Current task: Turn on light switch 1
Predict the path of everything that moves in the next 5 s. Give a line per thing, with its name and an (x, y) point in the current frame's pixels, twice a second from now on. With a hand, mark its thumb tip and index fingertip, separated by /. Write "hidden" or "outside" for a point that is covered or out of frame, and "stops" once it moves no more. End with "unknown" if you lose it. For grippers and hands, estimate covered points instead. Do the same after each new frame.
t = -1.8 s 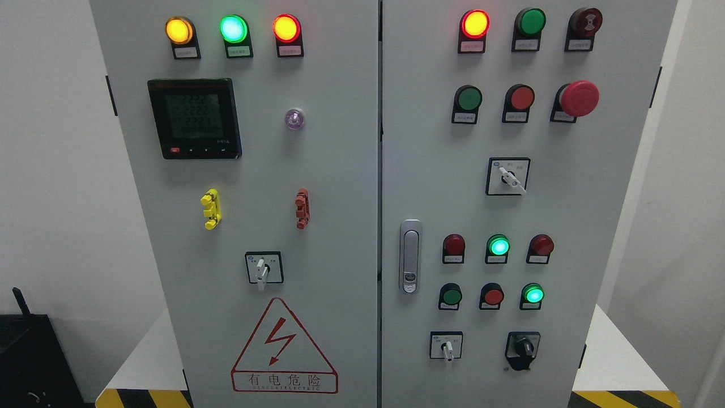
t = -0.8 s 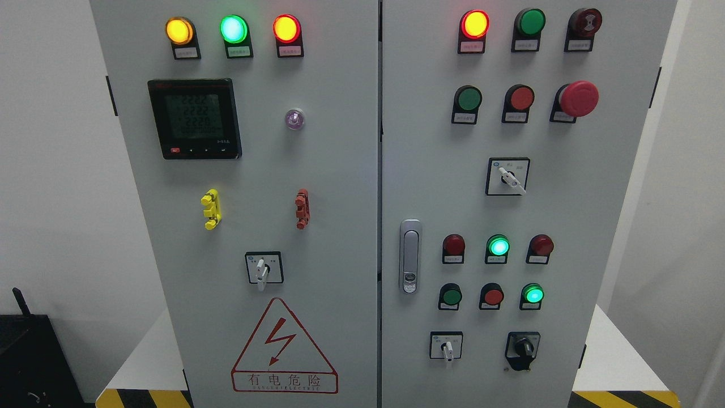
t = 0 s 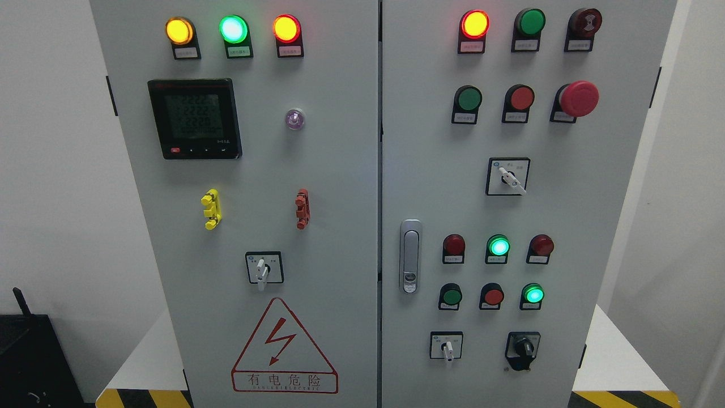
grey five-fingered robot hand: outside outside outside outside outside outside outside (266, 398)/(256, 391) (273, 375)/(260, 365) (278, 354)/(263, 347) (278, 338)/(262, 331)

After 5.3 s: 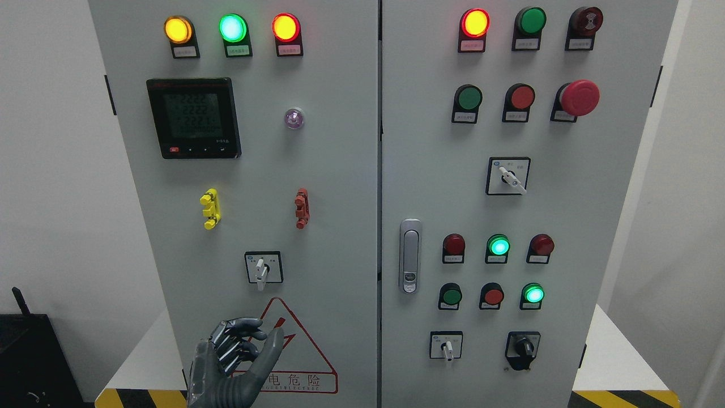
grey five-fingered robot hand: (279, 329)/(262, 322) (268, 318)/(251, 313) (266, 308)/(249, 304) (265, 300)/(249, 297) (264, 293)/(248, 291) (263, 285)/(249, 287) (263, 282)/(249, 284) stops

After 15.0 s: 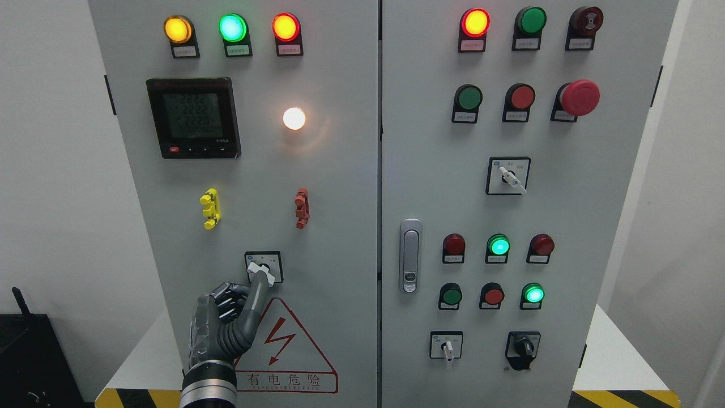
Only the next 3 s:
grey five-fingered robot hand: (261, 272)/(248, 289) (256, 282)/(244, 300) (241, 341)/(229, 348) outside outside outside outside

